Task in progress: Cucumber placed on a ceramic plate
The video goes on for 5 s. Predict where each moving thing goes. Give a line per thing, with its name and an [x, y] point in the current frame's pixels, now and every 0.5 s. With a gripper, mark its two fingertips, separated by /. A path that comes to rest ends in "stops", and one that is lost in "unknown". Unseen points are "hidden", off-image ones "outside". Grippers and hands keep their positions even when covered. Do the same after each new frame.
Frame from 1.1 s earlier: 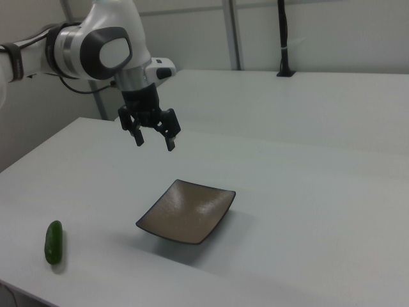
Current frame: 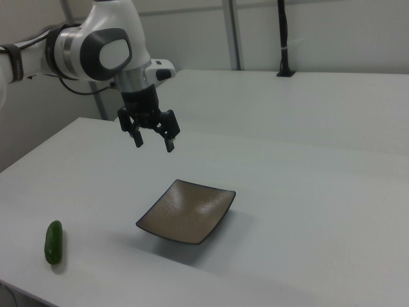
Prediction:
green cucumber: [54, 242] [54, 242] [54, 242] [54, 242] [54, 242] [54, 242] [54, 242] [54, 236] [55, 229] [73, 211] [105, 189]
gripper: [170, 150]/[142, 146] [143, 174]/[114, 171] [106, 203]/[73, 207] [74, 220]/[39, 229] [72, 227]/[38, 236] [65, 234]/[32, 245] [67, 245]/[36, 255] [62, 250]/[47, 255] [62, 246]/[47, 250] [82, 218]/[68, 222] [115, 193]/[102, 195]

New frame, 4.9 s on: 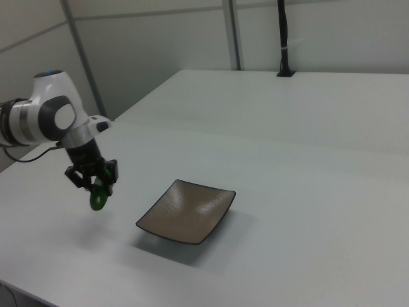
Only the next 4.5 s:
green cucumber: [101, 188] [129, 194] [157, 200] [175, 206] [183, 210] stops
gripper: [111, 195]/[97, 197] [147, 192]/[134, 193] [173, 200]/[160, 201] [183, 210]/[160, 212] [189, 190]/[161, 192] [187, 158]/[160, 154] [179, 140]/[152, 133] stops

